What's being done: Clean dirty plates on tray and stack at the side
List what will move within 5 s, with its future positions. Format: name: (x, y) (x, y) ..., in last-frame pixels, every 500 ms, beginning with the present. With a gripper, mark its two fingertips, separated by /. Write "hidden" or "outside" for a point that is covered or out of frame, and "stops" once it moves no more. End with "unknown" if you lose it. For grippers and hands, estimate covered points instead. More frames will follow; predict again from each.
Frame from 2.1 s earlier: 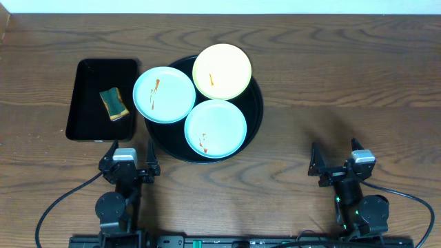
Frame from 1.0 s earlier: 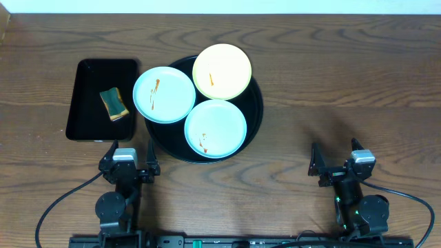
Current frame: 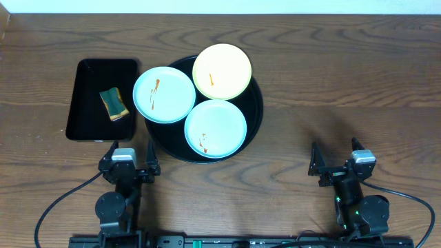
robot's left gripper: (120, 141)/(150, 140) (120, 143)/(150, 141) (109, 124)/(141, 120) (102, 106)/(135, 99) (101, 106)/(130, 96) (78, 95)/(103, 85) (98, 97)/(117, 90) (111, 102)/(121, 98) (110, 105)/(124, 99) (116, 105)/(120, 103) (114, 103)/(115, 102)
robot's right gripper: (314, 142)/(350, 139) (313, 143)/(349, 139) (316, 129)/(354, 124) (310, 92)/(349, 88) (295, 67)/(330, 61) (259, 78)/(286, 71) (257, 83)/(284, 76) (257, 85)/(285, 78) (256, 85)/(285, 78) (256, 85)/(285, 78) (255, 82)/(282, 76)

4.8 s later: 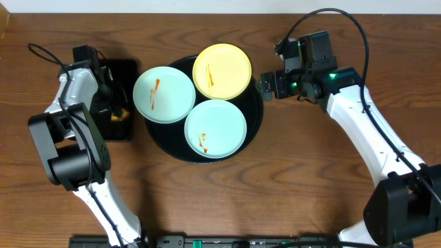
green and yellow sponge: (116, 106) (97, 87) (94, 95) (91, 94) (135, 94) (175, 111) (183, 119) (196, 126) (197, 127) (200, 133) (207, 132)
robot's left gripper: (118, 107)/(119, 106) (94, 85)/(96, 84) (91, 94)/(92, 93) (88, 91)/(89, 90) (128, 86)/(130, 85) (182, 115)/(184, 115) (187, 123)/(188, 122) (198, 125)/(199, 125) (196, 122)/(198, 122) (199, 133)/(201, 132) (208, 130)/(209, 130)
robot's right gripper: (256, 84)/(285, 78) (248, 85)/(274, 78) (242, 98)/(253, 96) (236, 114)/(245, 112) (240, 115)/(249, 113) (240, 116)/(249, 115) (237, 117)/(246, 118) (241, 118)/(245, 117) (241, 121)/(241, 121) stops

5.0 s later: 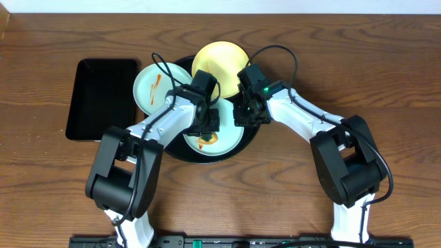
green and yellow sponge: (207, 132) (198, 124) (203, 132) (212, 123) (210, 129) (216, 126) (218, 117) (205, 132) (192, 126) (195, 127) (197, 128)
robot's left gripper: (208, 130)/(209, 130) (193, 120)/(195, 120) (206, 134)/(207, 134) (205, 118)/(207, 118) (198, 133)/(201, 133) (223, 126)/(224, 125) (216, 116)/(218, 116) (202, 132)/(203, 132) (187, 125)/(188, 125) (192, 126)/(194, 126) (194, 126)/(195, 126)
robot's right gripper: (240, 121)/(240, 121) (240, 121)/(240, 121) (240, 121)/(240, 121) (240, 121)/(240, 121) (240, 121)/(240, 121) (240, 121)/(240, 121) (240, 121)/(240, 121) (238, 122)/(238, 122) (238, 122)/(238, 122) (235, 118)/(238, 119) (231, 119)/(231, 119)

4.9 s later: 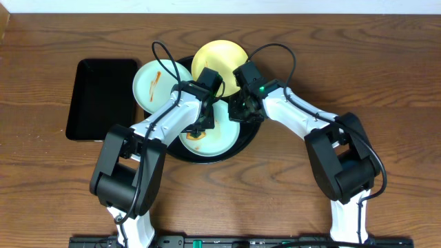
green and yellow sponge: (197, 128) (199, 126) (196, 112) (163, 97) (166, 98) (167, 99) (165, 101) (167, 108) (183, 116) (198, 123) (203, 121)
light blue plate: (209, 127) (205, 130) (203, 131) (212, 118) (220, 107) (224, 99) (214, 111) (200, 133) (197, 134) (193, 134) (198, 131)
light blue plate: (163, 87) (167, 78) (170, 71) stops
yellow plate: (220, 68) (226, 69) stops
robot's left gripper: (194, 126)/(195, 126) (196, 127)/(198, 126) (192, 108)/(194, 108) (159, 92)/(161, 92) (164, 95)/(165, 94) (164, 94)/(165, 94) (159, 96)/(160, 96) (163, 107)/(164, 106) (191, 122)/(192, 121) (198, 120)/(199, 120) (202, 114)/(203, 113)
robot's right gripper: (233, 117)/(234, 117) (226, 123)/(226, 123) (231, 128)/(231, 128) (239, 108)/(239, 108) (250, 90)/(250, 90) (245, 88)/(245, 88) (242, 96)/(242, 96) (215, 120)/(215, 120) (212, 121)/(212, 121) (217, 114)/(217, 114) (222, 110)/(222, 110)

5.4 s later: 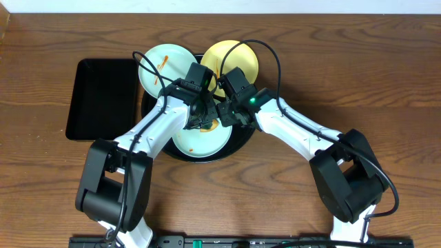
green and yellow sponge: (207, 120) (208, 126) (208, 134) (206, 133) (204, 132) (203, 130) (199, 132) (196, 136) (201, 140) (208, 137) (204, 135)
robot's left gripper: (207, 118)/(208, 117) (210, 123)/(211, 123) (206, 134)/(207, 133) (206, 134)/(207, 133) (204, 133)/(206, 132) (201, 129)/(203, 129) (194, 132)/(195, 132) (193, 133)/(195, 133) (197, 141)/(198, 140) (209, 133)/(210, 132) (195, 136)/(196, 135)
robot's right gripper: (226, 112)/(226, 112) (230, 116)/(230, 116) (222, 112)/(222, 112) (223, 114)/(226, 113) (227, 114)/(235, 113) (228, 123)/(235, 122) (228, 125)/(228, 125) (232, 121)/(232, 121) stops

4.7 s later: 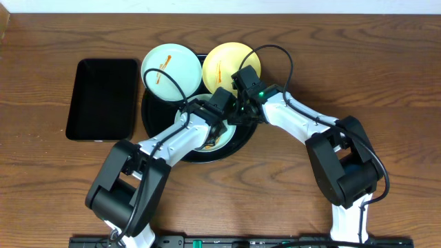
green and yellow sponge: (209, 136) (200, 134) (196, 123) (198, 123) (200, 123) (207, 134) (210, 133) (212, 132) (209, 128) (204, 123) (205, 114)
robot's left gripper: (204, 134)/(205, 134) (198, 132)/(199, 131) (185, 119)/(187, 118) (215, 124)/(216, 124) (196, 121)/(197, 121) (206, 133)/(208, 132) (198, 124)/(199, 123) (204, 131)/(206, 130) (209, 120)/(211, 119) (202, 124)/(203, 123) (205, 118)/(206, 117)

